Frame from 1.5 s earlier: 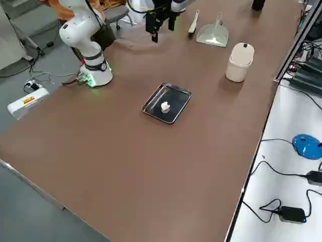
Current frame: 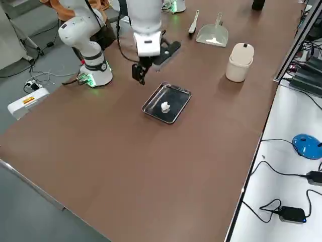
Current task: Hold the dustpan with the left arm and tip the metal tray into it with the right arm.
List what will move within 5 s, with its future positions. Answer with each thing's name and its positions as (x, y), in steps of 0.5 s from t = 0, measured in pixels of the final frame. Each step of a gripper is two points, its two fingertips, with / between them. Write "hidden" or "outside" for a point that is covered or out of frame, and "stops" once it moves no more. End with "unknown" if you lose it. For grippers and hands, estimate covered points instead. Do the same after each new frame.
left gripper: (142, 84)/(154, 71) (143, 97)/(154, 85) (144, 111)/(153, 98) (144, 124)/(153, 111) (149, 124)/(157, 111) (154, 123)/(161, 111) (156, 122)/(161, 113) (157, 121)/(161, 115) (159, 120)/(160, 117) (159, 117)/(161, 114) (160, 115)/(161, 112)
right gripper: outside outside outside (218, 10)/(230, 13) (216, 15)/(226, 18) (213, 20)/(223, 23) (214, 21)/(222, 23) (214, 21)/(222, 24) (215, 22)/(221, 24) (217, 22)/(222, 23) (219, 21)/(223, 23)

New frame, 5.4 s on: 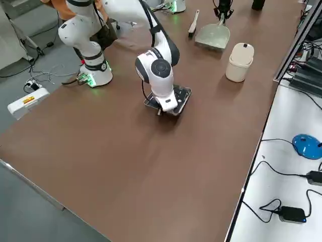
metal tray: (168, 98) (173, 91) (178, 80) (182, 66) (182, 56) (182, 47) (180, 39) (182, 39) (184, 38) (185, 36) (186, 34)
pale green dustpan: (213, 35) (205, 43) (198, 50) (193, 56) (190, 58) stops
left gripper: (160, 113)/(162, 110) (163, 105)/(165, 102) (168, 92)/(170, 90) (174, 75)/(176, 72) (176, 61)/(178, 59) (177, 48)/(179, 45) (179, 33)/(181, 31) (182, 31)/(184, 28) (185, 27)/(186, 24) (187, 22)/(188, 20) (189, 18)/(190, 15)
right gripper: (220, 21)/(223, 22) (211, 29)/(215, 30) (204, 36)/(208, 37) (199, 42)/(203, 43) stops

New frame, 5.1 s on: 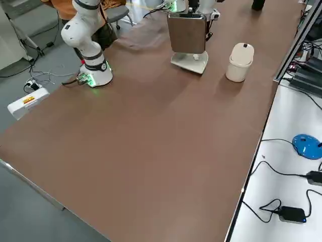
metal tray: (187, 33) (188, 32) (190, 31) (192, 32) (191, 35) (177, 47) (167, 64) (161, 81) (162, 90) (163, 98) (163, 101)
pale green dustpan: (191, 58) (196, 55) (202, 51) (211, 41) (220, 31) (227, 21) (229, 18) (230, 20) (237, 21) (243, 23) (256, 21)
crumpled white paper ball: (196, 56) (202, 54) (208, 50) (216, 40) (224, 31) (232, 21) (235, 19) (236, 21) (243, 22) (249, 23) (259, 20)
left gripper: (190, 17)/(190, 14) (191, 19)/(192, 17) (192, 23)/(193, 21) (192, 30)/(194, 28) (188, 39)/(190, 37) (169, 55)/(172, 52) (155, 75)/(158, 72) (146, 95)/(149, 92) (147, 103)/(150, 100) (148, 112)/(150, 109) (149, 116)/(151, 113)
right gripper: (199, 43)/(203, 45) (204, 41)/(208, 42) (210, 37)/(214, 38) (218, 26)/(222, 28) (227, 16)/(231, 17) (234, 7)/(238, 8) (236, 5)/(240, 6) (237, 7)/(241, 8) (242, 7)/(247, 8) (248, 6)/(253, 7) (254, 5)/(259, 5)

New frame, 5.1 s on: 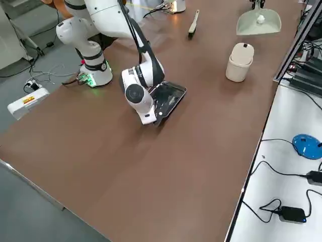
pale green dustpan: (259, 21) (260, 23) (262, 25) (262, 27) (262, 27) (263, 26) (263, 27) (262, 29) stops
crumpled white paper ball: (261, 20) (254, 25) (249, 30) (247, 34) (246, 37) (248, 37) (248, 39) (248, 40) (248, 42) stops
left gripper: (149, 116)/(151, 113) (150, 117)/(152, 114) (151, 117)/(153, 114) (152, 118)/(154, 115) (153, 118)/(155, 115) (153, 118)/(156, 113) (154, 118)/(159, 110) (154, 117)/(161, 106) (155, 110)/(163, 98) (156, 97)/(167, 83) (158, 83)/(171, 67)
right gripper: (255, 5)/(261, 5) (255, 7)/(261, 7) (256, 9)/(262, 8) (255, 10)/(261, 9) stops

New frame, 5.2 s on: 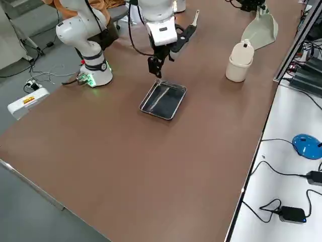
pale green dustpan: (260, 30) (260, 30) (260, 29) (259, 25) (257, 16) (252, 8) (237, 8) (225, 20) (214, 30) (214, 34) (213, 37)
left gripper: (159, 78)/(172, 61) (161, 71)/(175, 55) (161, 66)/(176, 51) (163, 63)/(177, 49) (168, 58)/(181, 44) (172, 52)/(183, 39) (173, 49)/(184, 36) (170, 50)/(183, 38) stops
right gripper: (257, 12)/(263, 11) (257, 11)/(263, 10) (257, 10)/(263, 9) (257, 10)/(263, 9) outside outside outside outside (223, 17)/(227, 19) (221, 21)/(225, 23) (220, 25)/(224, 27)

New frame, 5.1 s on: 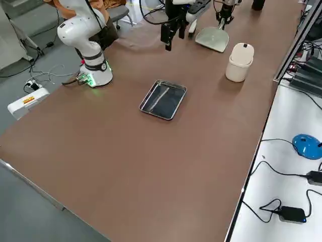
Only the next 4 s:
left gripper: (169, 50)/(182, 38) (169, 50)/(182, 38) (169, 49)/(183, 38) (169, 48)/(182, 37) (169, 47)/(182, 35) (169, 46)/(182, 33) (169, 43)/(182, 31) (169, 41)/(182, 29) (169, 41)/(182, 29)

